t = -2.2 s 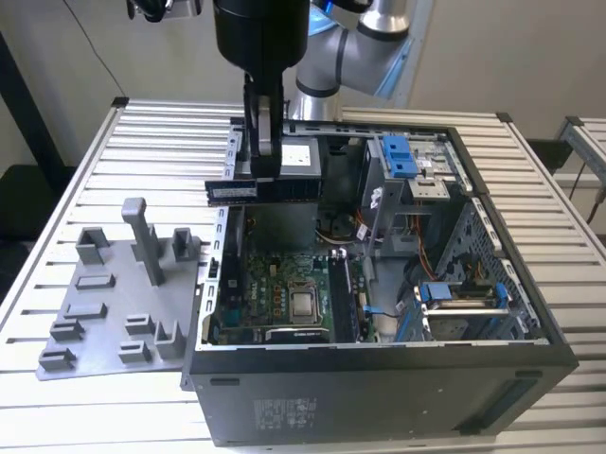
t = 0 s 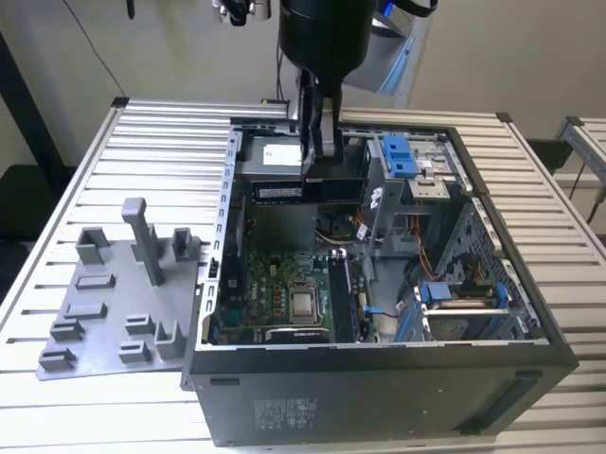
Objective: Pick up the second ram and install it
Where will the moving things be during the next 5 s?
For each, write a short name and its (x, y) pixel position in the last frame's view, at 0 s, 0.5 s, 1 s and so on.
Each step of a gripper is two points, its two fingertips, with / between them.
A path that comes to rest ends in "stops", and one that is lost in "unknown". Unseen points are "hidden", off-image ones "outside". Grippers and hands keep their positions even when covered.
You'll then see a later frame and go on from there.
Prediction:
RAM stick: (307, 192) (318, 191) (330, 190) (341, 188) (349, 187) (354, 186) (360, 185) (366, 184) (365, 177) (363, 169) (361, 162)
black robot gripper: (313, 183)/(313, 179) (326, 181)/(326, 178) (338, 180)/(338, 176) (351, 179)/(350, 175) (358, 178)/(357, 174) (364, 177)/(363, 174) (371, 177)/(370, 173) (377, 176)/(376, 172) (374, 169)/(374, 165) (372, 161)/(371, 157) (370, 154)/(369, 150)

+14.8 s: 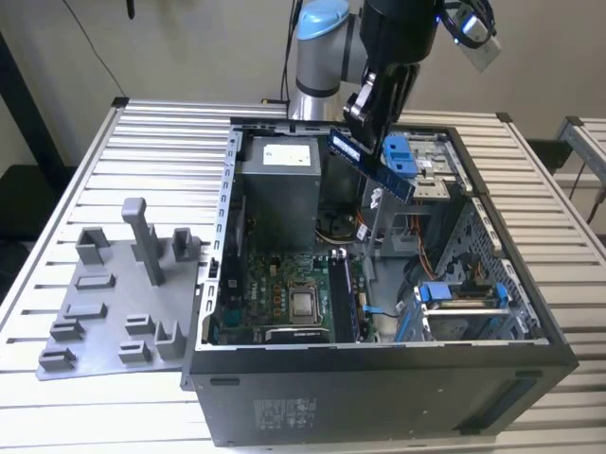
black robot gripper: (367, 158)/(372, 155) (369, 163)/(373, 160) (369, 168)/(374, 165) (369, 170)/(374, 168) (370, 172)/(374, 170) (370, 173)/(375, 171) (370, 173)/(375, 171) stops

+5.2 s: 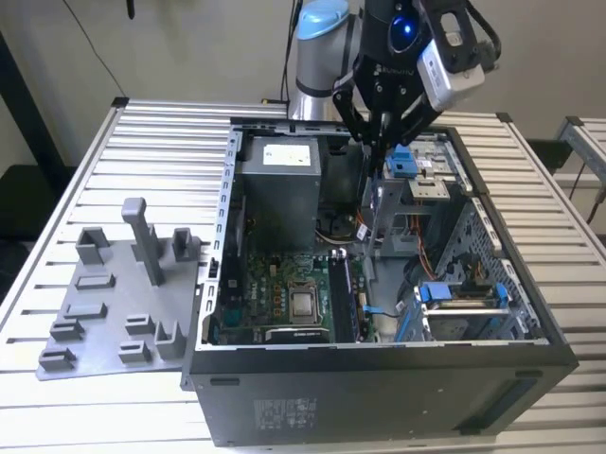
RAM stick: (373, 177) (372, 178) (372, 178) (372, 179) (371, 180) (371, 182) (371, 184) (371, 187) (371, 190) (370, 193) (370, 199)
black robot gripper: (371, 176)/(377, 176) (371, 177)/(377, 178) (371, 177)/(376, 179) (370, 178)/(376, 180) (370, 179)/(376, 181) (370, 181)/(376, 183) (370, 184)/(375, 185) (369, 187)/(375, 187) (369, 189)/(375, 189) (368, 192)/(374, 192) (367, 197)/(373, 197)

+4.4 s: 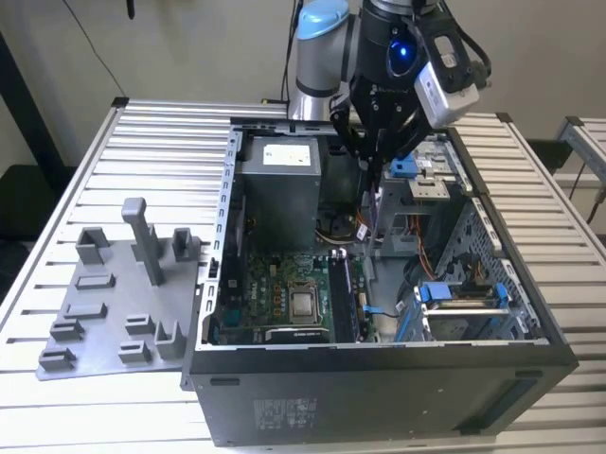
RAM stick: (370, 192) (370, 198) (369, 204) (368, 211) (366, 217) (365, 223) (364, 230) (361, 236) (359, 242) (357, 247) (355, 252)
black robot gripper: (368, 191)/(374, 191) (367, 196)/(373, 196) (366, 202)/(372, 202) (365, 208)/(370, 208) (363, 214)/(369, 214) (362, 219)/(368, 219) (360, 226)/(365, 226) (358, 231)/(364, 231) (356, 237)/(362, 237) (354, 243)/(360, 243) (352, 247)/(358, 247)

